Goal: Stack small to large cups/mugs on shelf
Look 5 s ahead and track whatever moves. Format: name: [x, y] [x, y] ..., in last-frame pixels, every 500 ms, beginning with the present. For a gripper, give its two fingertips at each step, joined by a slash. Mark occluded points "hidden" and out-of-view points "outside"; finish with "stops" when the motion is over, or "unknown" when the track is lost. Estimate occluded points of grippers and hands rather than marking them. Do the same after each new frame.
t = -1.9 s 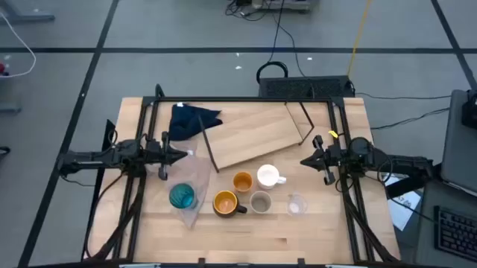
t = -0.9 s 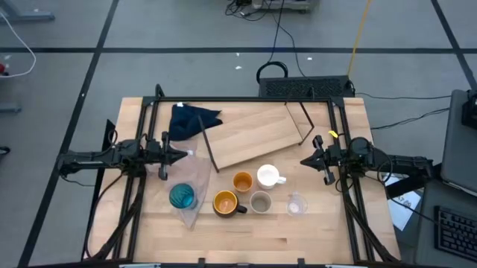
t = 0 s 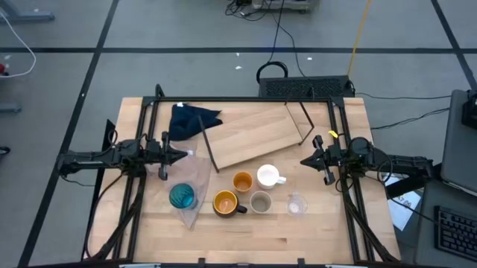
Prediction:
robot's left gripper: [187, 155]/[187, 155] [187, 155]/[187, 155] [187, 155]/[187, 155] [187, 155]/[187, 155] [187, 155]/[187, 155] [187, 155]/[187, 155] [187, 155]/[187, 155] [187, 154]/[187, 154] [181, 142]/[181, 142] [175, 126]/[175, 126] [197, 121]/[197, 121]
robot's right gripper: [300, 164]/[300, 164] [300, 164]/[300, 164] [300, 164]/[300, 164] [300, 164]/[300, 164] [300, 164]/[300, 164] [300, 164]/[300, 164] [300, 164]/[300, 164] [302, 162]/[302, 162] [308, 149]/[308, 146] [292, 136]/[293, 129] [292, 132]/[292, 126]

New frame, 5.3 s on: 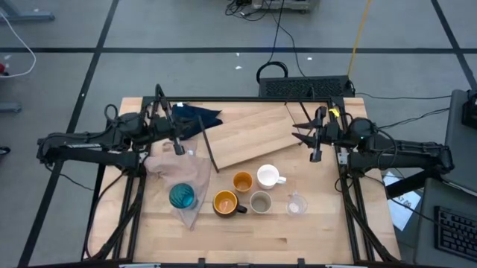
robot's right gripper: [293, 132]/[293, 125] [292, 133]/[292, 126] [294, 138]/[296, 124] [323, 163]/[321, 153] [312, 181]/[311, 172] [311, 187]/[312, 178] [310, 206]/[311, 196] [307, 202]/[310, 192] [303, 198]/[305, 188] [298, 203]/[301, 193] [299, 203]/[301, 193]

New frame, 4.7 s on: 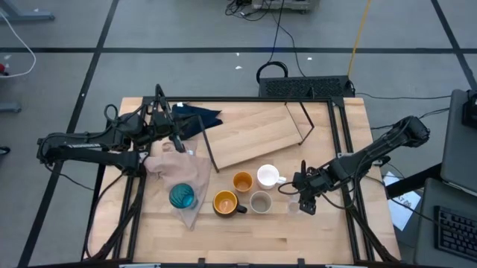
clear plastic cup: [297, 205] [297, 205] [297, 205] [295, 199] [293, 193] [291, 185] [289, 178] [283, 159] [280, 144] [277, 130] [277, 138]
robot's right gripper: [299, 202]/[301, 193] [298, 203]/[301, 193] [299, 200]/[300, 196] [301, 200]/[301, 200] [297, 190]/[297, 190] [294, 170]/[294, 170] [294, 168]/[294, 168] [291, 141]/[291, 141] [288, 120]/[288, 120] [287, 127]/[287, 127] [288, 136]/[288, 136]

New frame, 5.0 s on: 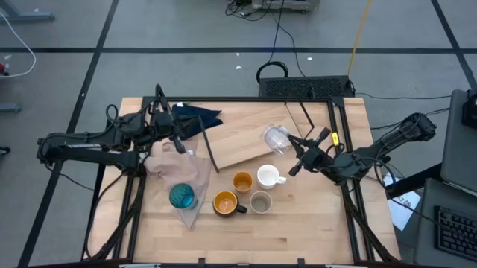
clear plastic cup: [277, 138] [277, 136] [282, 128] [284, 125] [280, 120] [277, 110] [277, 108] [275, 109] [276, 110] stops
robot's right gripper: [288, 136]/[288, 136] [289, 132]/[289, 132] [299, 116]/[299, 116] [292, 121]/[292, 121] [289, 110]/[289, 110] [283, 97]/[283, 97] [279, 98]/[279, 98] [278, 98]/[278, 98] [278, 103]/[278, 103] [276, 101]/[276, 101] [275, 105]/[275, 105]

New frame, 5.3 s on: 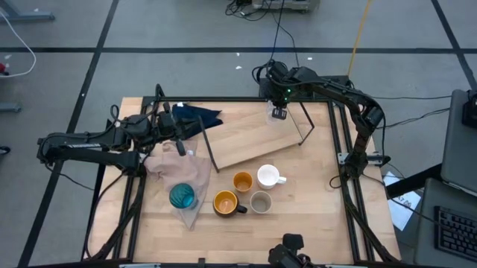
robot's right gripper: [275, 105]/[275, 105] [274, 105]/[274, 105] [274, 105]/[274, 105] [276, 108]/[276, 108] [275, 108]/[275, 106] [276, 103]/[278, 98] [279, 101]/[281, 94] [293, 137]/[292, 129] [309, 144]/[309, 137] [291, 156]/[290, 149] [282, 165]/[281, 158]

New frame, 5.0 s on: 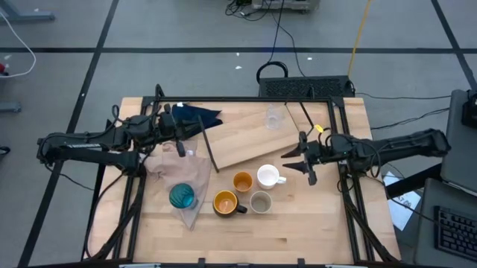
robot's right gripper: [282, 165]/[281, 158] [277, 165]/[275, 158] [276, 161]/[276, 161] [277, 166]/[276, 163] [272, 168]/[271, 160] [272, 169]/[272, 162] [270, 169]/[269, 162] [269, 170]/[268, 163] [269, 171]/[268, 163] stops

